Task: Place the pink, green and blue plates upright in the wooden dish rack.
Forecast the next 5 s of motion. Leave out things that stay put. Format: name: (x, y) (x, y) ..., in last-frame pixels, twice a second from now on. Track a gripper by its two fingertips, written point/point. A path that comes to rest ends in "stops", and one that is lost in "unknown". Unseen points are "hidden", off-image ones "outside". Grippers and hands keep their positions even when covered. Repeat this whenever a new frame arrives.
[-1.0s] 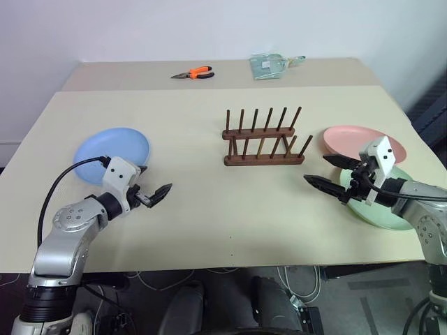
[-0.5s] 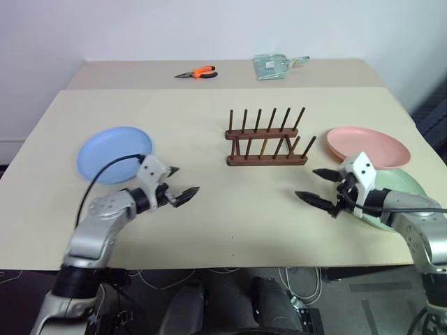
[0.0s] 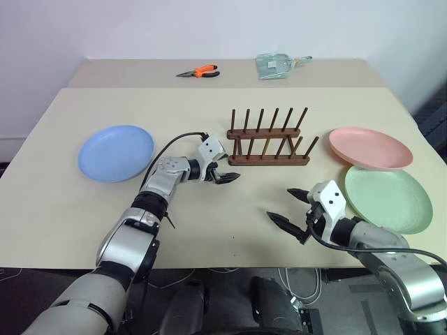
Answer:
wooden dish rack: (269, 140) (270, 155) (263, 174) (267, 158) (269, 145) (267, 145) (270, 145) (270, 145) (270, 145) (270, 145) (267, 144)
pink plate: (371, 148) (369, 147) (362, 145) (367, 148) (369, 147) (372, 144) (366, 81) (336, 88) (325, 106) (314, 124) (309, 122)
green plate: (388, 199) (387, 198) (381, 195) (386, 198) (387, 198) (386, 195) (388, 196) (390, 197) (390, 196) (390, 196) (408, 89)
left gripper: (241, 174)/(228, 156) (240, 188)/(235, 179) (218, 208)/(214, 187) (243, 187)/(237, 182) (224, 184)/(221, 179) (250, 188)/(247, 182) (249, 190)/(245, 184) (246, 191)/(243, 185) (249, 194)/(246, 188) (251, 198)/(248, 191) (244, 198)/(242, 191)
right gripper: (266, 212)/(286, 190) (282, 220)/(302, 197) (298, 229)/(306, 216) (292, 186)/(299, 183) (325, 177)/(348, 154) (361, 167)/(368, 158) (352, 106)/(357, 104) (333, 124)/(340, 120) (336, 165)/(348, 158) (339, 207)/(355, 196) (386, 100)/(393, 96)

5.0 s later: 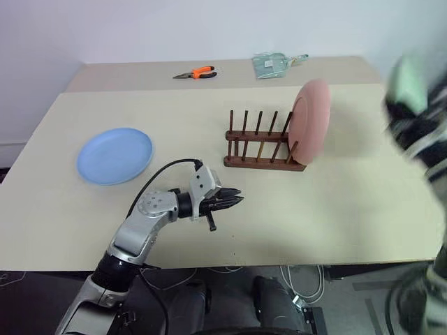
green plate: (408, 89) (286, 52) (279, 89) (277, 106) (278, 121) (281, 121) (271, 119) (274, 119) (272, 120) (270, 120) (277, 122)
blue plate: (115, 156) (117, 154) (116, 154) (114, 155) (115, 154) (132, 142) (209, 80) (211, 62) (222, 45) (236, 86) (242, 104)
left gripper: (244, 198)/(242, 191) (214, 179)/(212, 174) (169, 175)/(165, 166) (117, 169)/(113, 155) (81, 171)/(80, 156) (105, 158)/(101, 151) (163, 78)/(165, 73) (132, 87)/(144, 84) (133, 139)/(142, 134) (203, 183)/(187, 171) (204, 183)/(188, 171)
right gripper: (386, 100)/(393, 96) (290, 29)/(294, 28) (263, 82)/(271, 68) (241, 117)/(255, 88) (217, 148)/(235, 107) (216, 154)/(233, 113) (199, 142)/(200, 116) (198, 91)/(205, 87) (210, 33)/(223, 31) (245, 58)/(251, 51) (280, 80)/(295, 66)

